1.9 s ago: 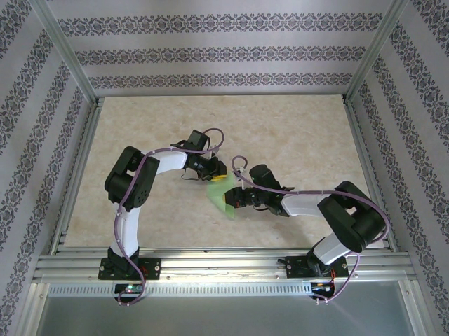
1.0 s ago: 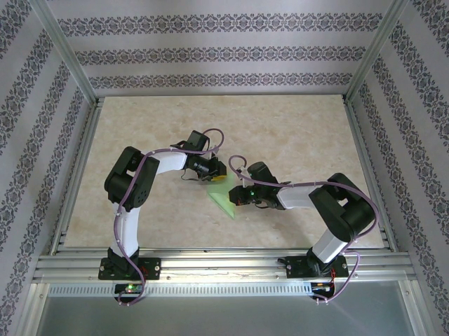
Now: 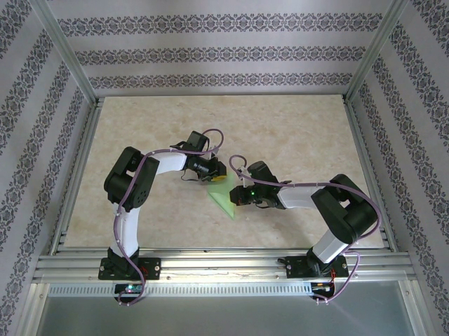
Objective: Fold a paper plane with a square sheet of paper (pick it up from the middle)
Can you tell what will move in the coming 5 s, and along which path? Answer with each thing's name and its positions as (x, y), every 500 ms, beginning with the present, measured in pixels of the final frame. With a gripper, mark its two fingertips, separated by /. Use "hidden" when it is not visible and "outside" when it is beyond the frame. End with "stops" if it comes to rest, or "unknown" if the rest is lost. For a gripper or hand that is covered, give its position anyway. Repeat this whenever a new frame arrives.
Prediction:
robot's left gripper: (223, 177)/(226, 176) (223, 177)/(226, 176) (223, 177)/(226, 176) (223, 177)/(226, 176) (223, 177)/(227, 175) (216, 168)/(222, 165) (213, 182)/(213, 182) (223, 195)/(223, 195) (221, 200)/(221, 200) stops

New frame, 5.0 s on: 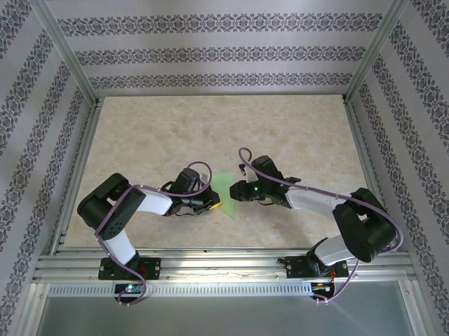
robot's right gripper: (229, 194)/(231, 194) (222, 211)/(222, 211) (223, 212)/(223, 212) (225, 214)/(225, 214) (226, 215)/(226, 215) (230, 218)/(231, 218) (231, 213)/(232, 213) (221, 208)/(221, 208) (223, 211)/(223, 211) stops

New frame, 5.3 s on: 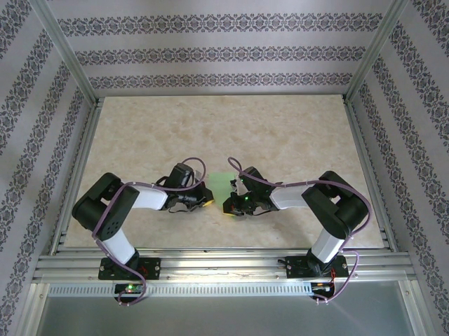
robot's left gripper: (213, 199)/(213, 199) (206, 191)/(206, 191) (221, 195)/(221, 195) (218, 198)/(218, 198) (218, 198)/(218, 198) (218, 199)/(218, 199) (215, 200)/(215, 200) (212, 199)/(212, 199) (216, 195)/(217, 195) (215, 203)/(215, 203) (201, 198)/(201, 198)
robot's right gripper: (223, 212)/(223, 212) (223, 212)/(223, 212) (224, 212)/(224, 212) (223, 208)/(224, 208) (220, 208)/(222, 209) (231, 223)/(233, 224) (229, 212)/(229, 212) (227, 212)/(227, 212) (229, 215)/(229, 215) stops

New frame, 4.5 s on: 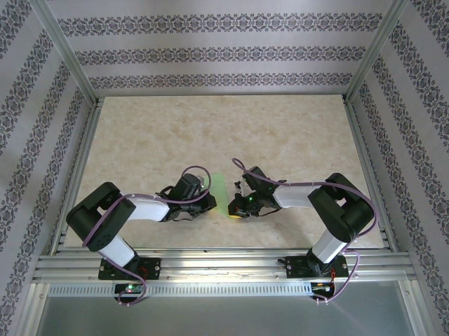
robot's left gripper: (215, 204)/(215, 204) (202, 199)/(202, 198) (200, 187)/(204, 185) (198, 192)/(203, 188) (197, 191)/(202, 187) (195, 190)/(202, 184) (198, 192)/(204, 187) (204, 187)/(207, 184) (205, 180)/(205, 180) stops
robot's right gripper: (229, 215)/(229, 215) (229, 215)/(229, 215) (229, 205)/(232, 205) (228, 195)/(232, 196) (225, 196)/(226, 197) (226, 195)/(226, 195) (227, 193)/(227, 193) (229, 193)/(229, 193) (238, 189)/(242, 191) (244, 194)/(251, 193) (239, 203)/(246, 199)

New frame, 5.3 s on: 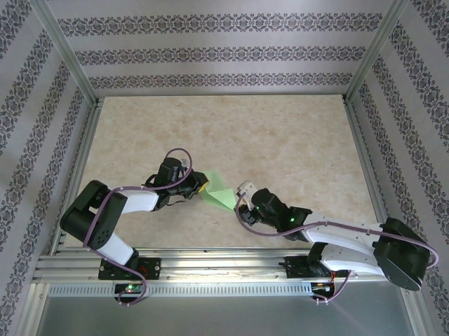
light green paper sheet: (217, 190) (215, 190) (215, 190) (214, 190) (214, 190) (213, 190) (212, 191) (211, 191) stops
robot's left gripper: (208, 182)/(209, 180) (208, 180)/(209, 179) (208, 180)/(210, 179) (209, 178)/(209, 178) (209, 178)/(209, 178) (209, 178)/(209, 178) (209, 178)/(209, 178) (206, 179)/(209, 176) (195, 176)/(199, 171) (195, 177)/(198, 174) (200, 180)/(201, 179)
robot's right gripper: (236, 206)/(243, 201) (225, 207)/(231, 200) (224, 204)/(229, 198) (225, 205)/(230, 200) (225, 205)/(228, 201) (225, 204)/(228, 200) (225, 204)/(228, 201) (226, 202)/(226, 202) (223, 204)/(223, 204) (220, 202)/(220, 202) (217, 203)/(217, 203)

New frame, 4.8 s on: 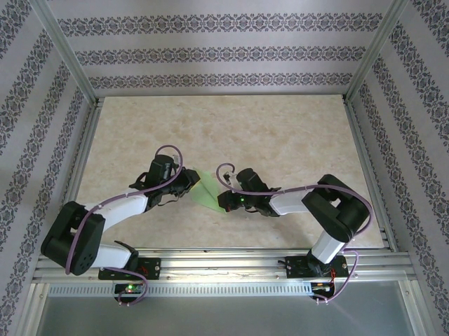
robot's left gripper: (198, 180)/(200, 178) (203, 181)/(204, 180) (208, 183)/(208, 182) (210, 185)/(210, 184) stops

